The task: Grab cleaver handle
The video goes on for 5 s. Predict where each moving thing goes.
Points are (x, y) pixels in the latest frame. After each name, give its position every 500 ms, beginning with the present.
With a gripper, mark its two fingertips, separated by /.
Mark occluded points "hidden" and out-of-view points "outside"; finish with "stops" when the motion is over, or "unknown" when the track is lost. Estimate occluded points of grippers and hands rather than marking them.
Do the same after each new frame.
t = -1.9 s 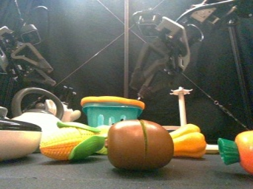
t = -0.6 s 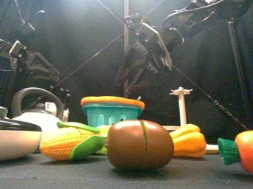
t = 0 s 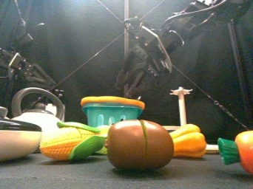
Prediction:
left gripper: (55, 84)/(52, 88) (57, 81)/(53, 86) (52, 89)/(47, 92) (49, 91)/(44, 94) (48, 91)/(43, 94) (50, 90)/(45, 93) (53, 89)/(48, 91) (53, 88)/(49, 91) (53, 88)/(49, 90) stops
right gripper: (117, 88)/(129, 97) (117, 90)/(128, 99) (117, 94)/(129, 101) (118, 96)/(130, 102) (118, 96)/(130, 103) (118, 97)/(130, 104) (115, 96)/(128, 102) (99, 88)/(112, 93) (83, 79)/(97, 84) (70, 75)/(84, 81) (60, 75)/(74, 81)

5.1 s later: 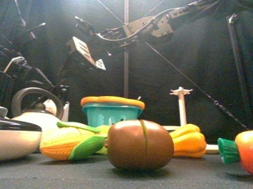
white knife block: (54, 112) (54, 112) (55, 112) (54, 111) (53, 111) (53, 111) (50, 111) stops
left gripper: (54, 86)/(50, 90) (54, 86)/(50, 90) (54, 86)/(50, 90) (54, 85)/(50, 88) (55, 84)/(50, 88) (54, 84)/(50, 88) (54, 84)/(50, 87) (54, 84)/(50, 87) (54, 84)/(50, 87) (54, 84)/(49, 87) (55, 80)/(50, 83)
right gripper: (58, 77)/(72, 82) (54, 85)/(66, 91) (58, 94)/(68, 98) (56, 96)/(67, 100) (57, 97)/(66, 101) (57, 99)/(65, 102) (56, 99)/(63, 102) (55, 97)/(61, 100) (55, 99)/(61, 102) (55, 100)/(61, 103) (56, 100)/(63, 103)

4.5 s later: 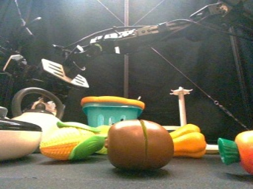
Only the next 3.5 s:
toy cleaver with black handle: (49, 96) (48, 94) (48, 91) (48, 88) (49, 83) (50, 77) (49, 71) (44, 66)
white knife block: (48, 112) (49, 112) (49, 111) (50, 111) (50, 110) (49, 109) (44, 109) (38, 109)
left gripper: (54, 84)/(49, 87) (55, 80)/(51, 83) (56, 77)/(52, 80) (57, 73)/(53, 76) (60, 68)/(56, 71) (64, 62)/(59, 65) (64, 55)/(60, 59) (63, 47)/(59, 51)
right gripper: (55, 100)/(61, 103) (56, 100)/(63, 103) (58, 99)/(64, 103) (60, 96)/(67, 100) (64, 82)/(74, 88) (71, 70)/(83, 76) (80, 64)/(92, 70) (87, 60)/(99, 66)

